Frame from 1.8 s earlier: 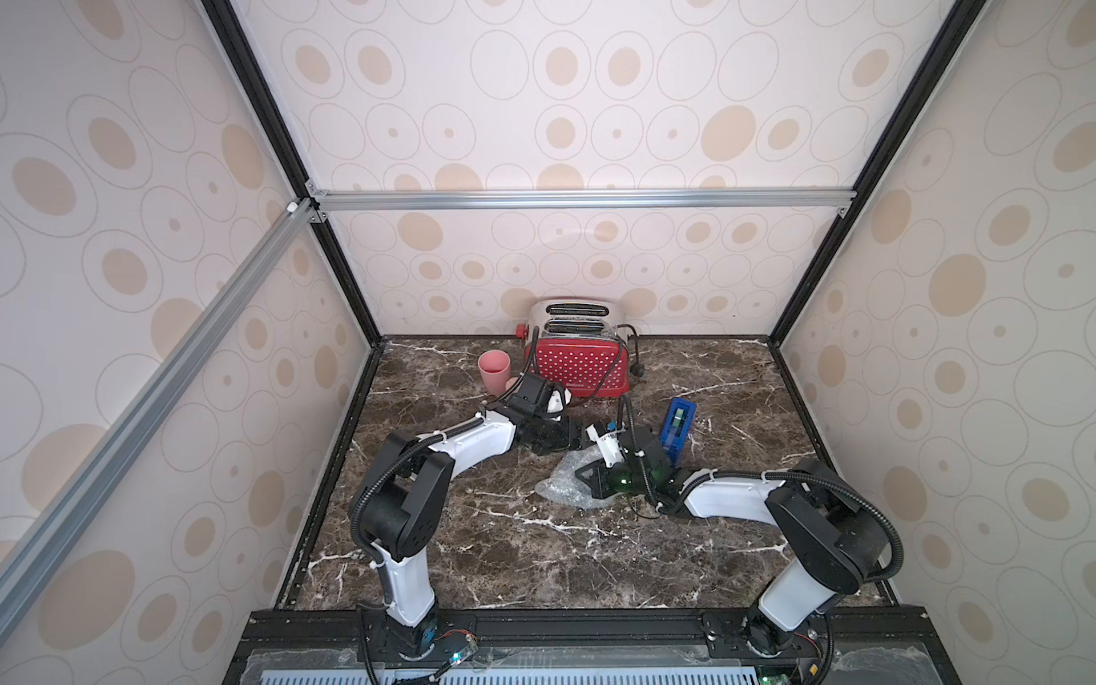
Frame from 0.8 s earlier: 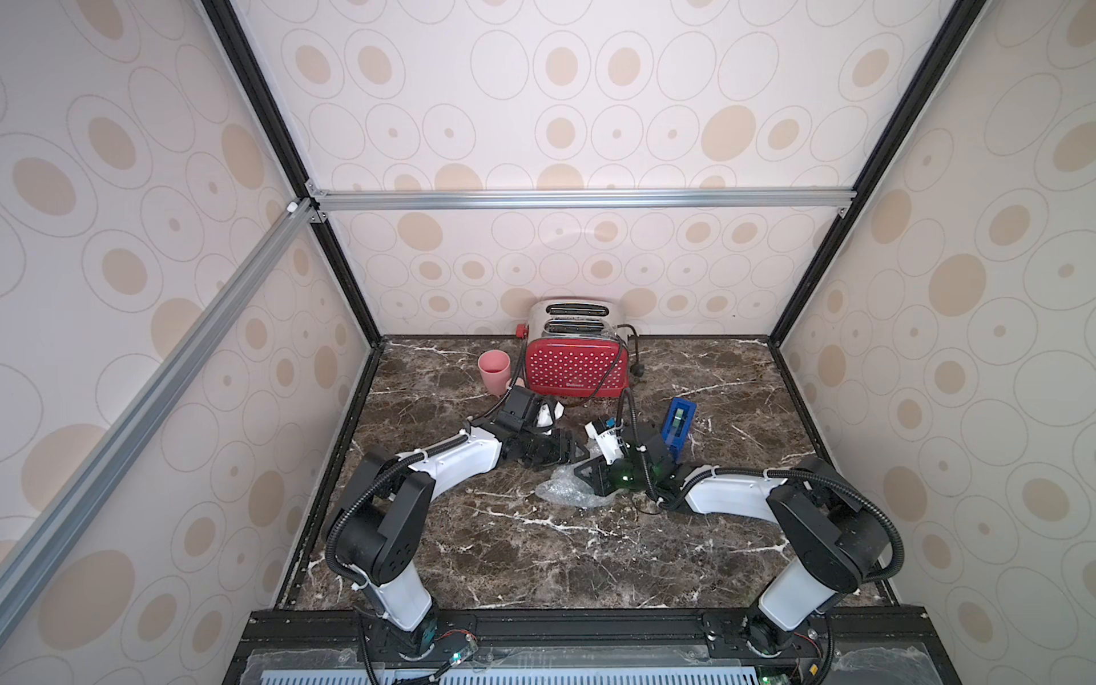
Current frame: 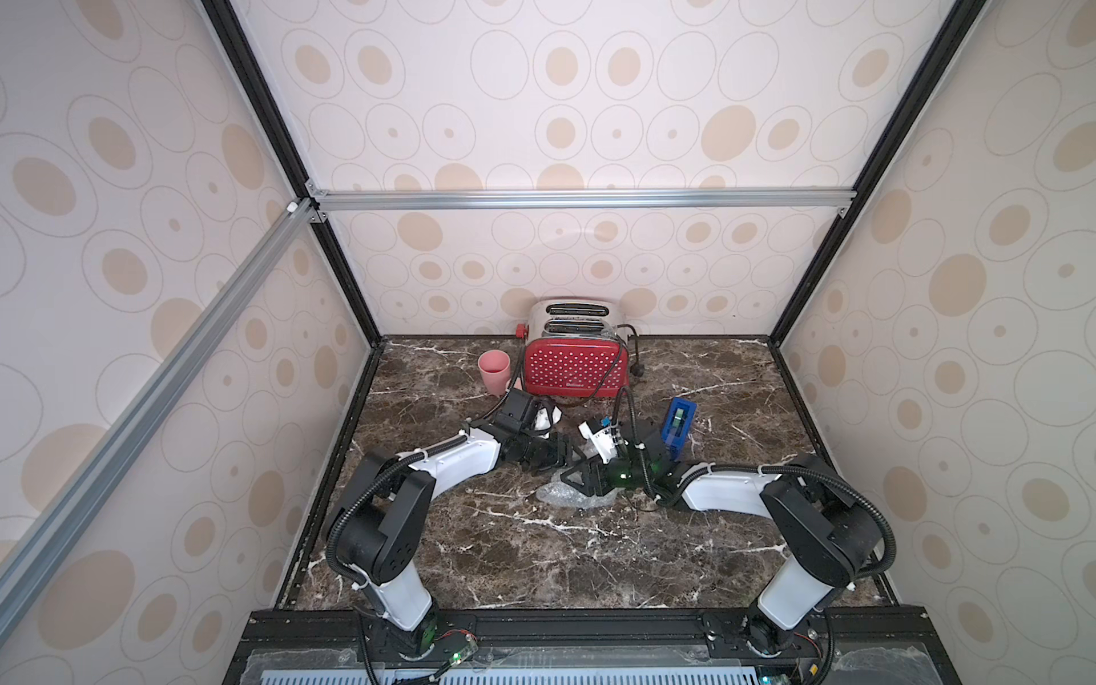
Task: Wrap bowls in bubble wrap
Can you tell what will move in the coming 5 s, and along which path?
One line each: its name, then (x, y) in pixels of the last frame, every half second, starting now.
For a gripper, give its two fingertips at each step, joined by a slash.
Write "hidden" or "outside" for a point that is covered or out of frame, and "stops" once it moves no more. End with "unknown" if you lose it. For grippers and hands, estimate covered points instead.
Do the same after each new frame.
robot's left gripper: (564, 467)/(585, 461) (562, 473)/(582, 467) (560, 473)/(582, 467) (565, 475)/(581, 471) (569, 478)/(575, 477) (572, 487)/(576, 486) stops
robot's right gripper: (563, 475)/(575, 467) (564, 477)/(576, 470) (564, 478)/(576, 471) (565, 480)/(576, 473) (566, 481)/(578, 475) (567, 461)/(580, 454) (580, 449)/(595, 441) (671, 427)/(681, 430) (676, 428)/(687, 435) (668, 423)/(674, 428) (671, 426)/(674, 429)

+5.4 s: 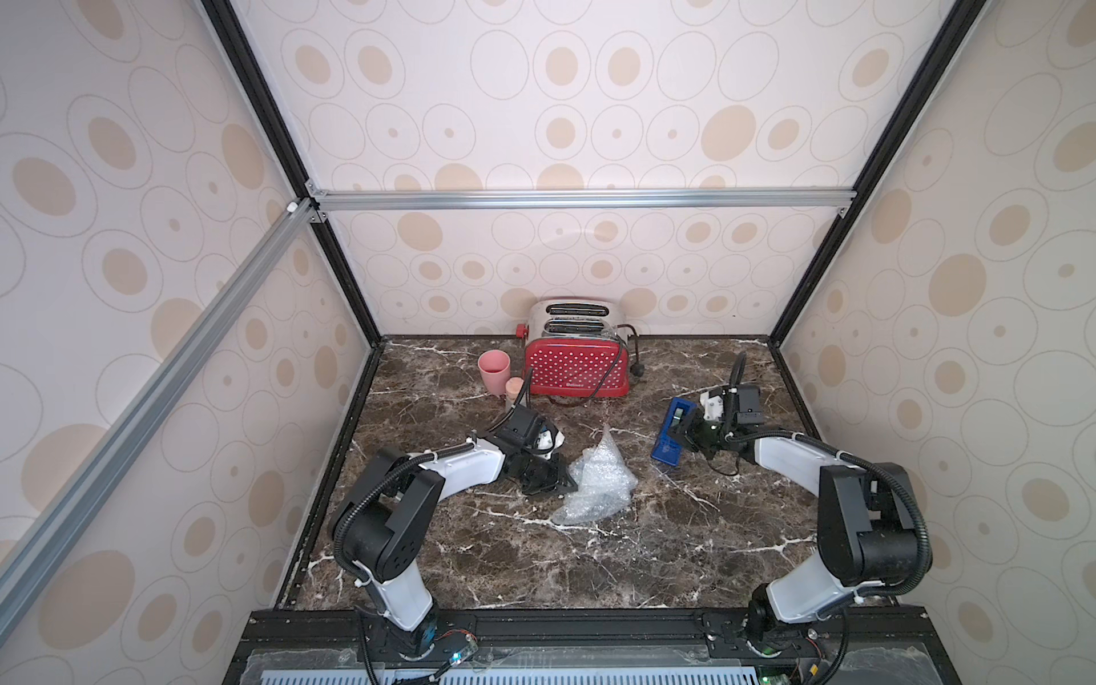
robot's right gripper: (673, 429)/(673, 429) (680, 420)/(680, 420) (677, 437)/(677, 437) (664, 451)/(664, 451) (666, 458)/(666, 458) (671, 474)/(671, 474) (630, 481)/(630, 481) (585, 500)/(585, 500) (586, 486)/(586, 486) stops

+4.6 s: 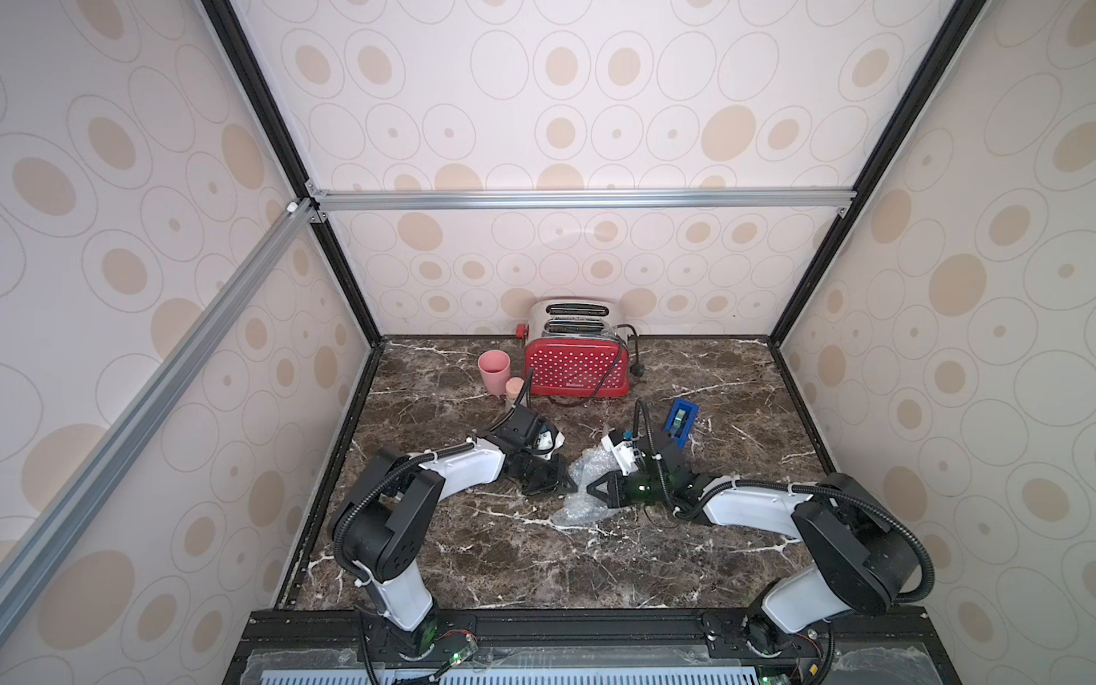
robot's left gripper: (573, 491)/(576, 490) (573, 491)/(576, 491) (565, 492)/(572, 490) (563, 477)/(570, 476) (591, 482)/(593, 481) (592, 491)/(594, 490) (590, 497)/(592, 497) (593, 503)/(596, 502) stops

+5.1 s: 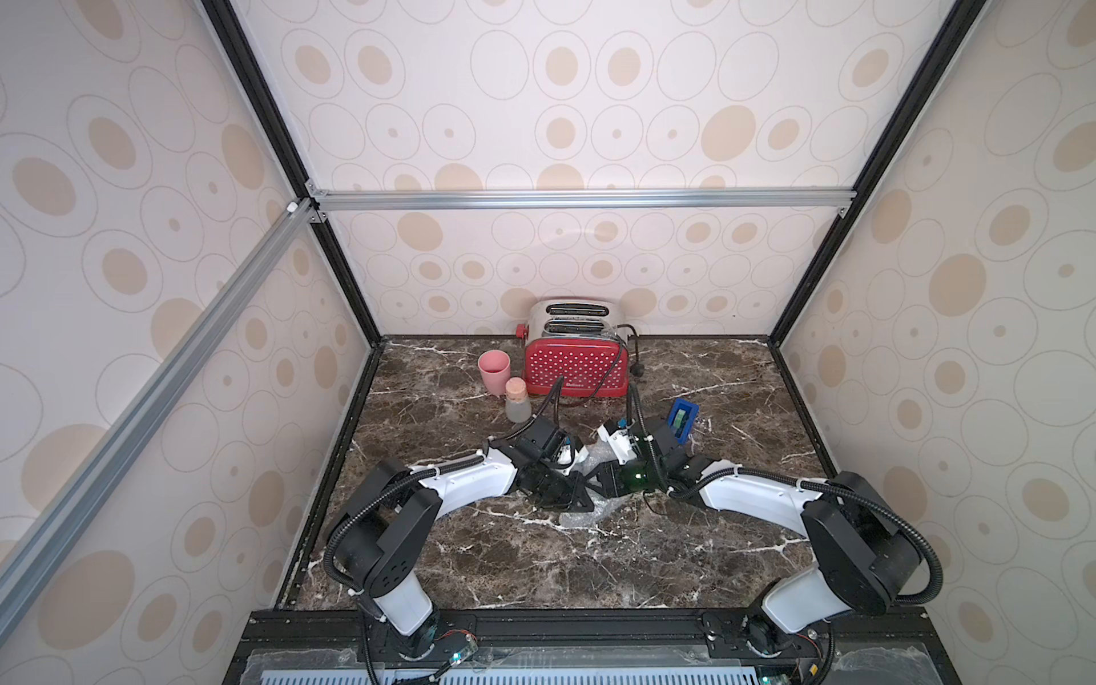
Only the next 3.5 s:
robot's left gripper: (589, 510)/(593, 509) (589, 509)/(593, 509) (589, 509)/(592, 509) (589, 509)/(593, 508) (588, 503)/(594, 503) (511, 443)/(546, 443) (395, 461)/(443, 455) (395, 443)/(438, 437)
robot's right gripper: (585, 478)/(597, 475) (591, 466)/(593, 465) (586, 476)/(586, 476) (594, 457)/(594, 457) (592, 452)/(592, 452) (615, 424)/(623, 422) (716, 437)/(751, 440) (736, 439)/(767, 446)

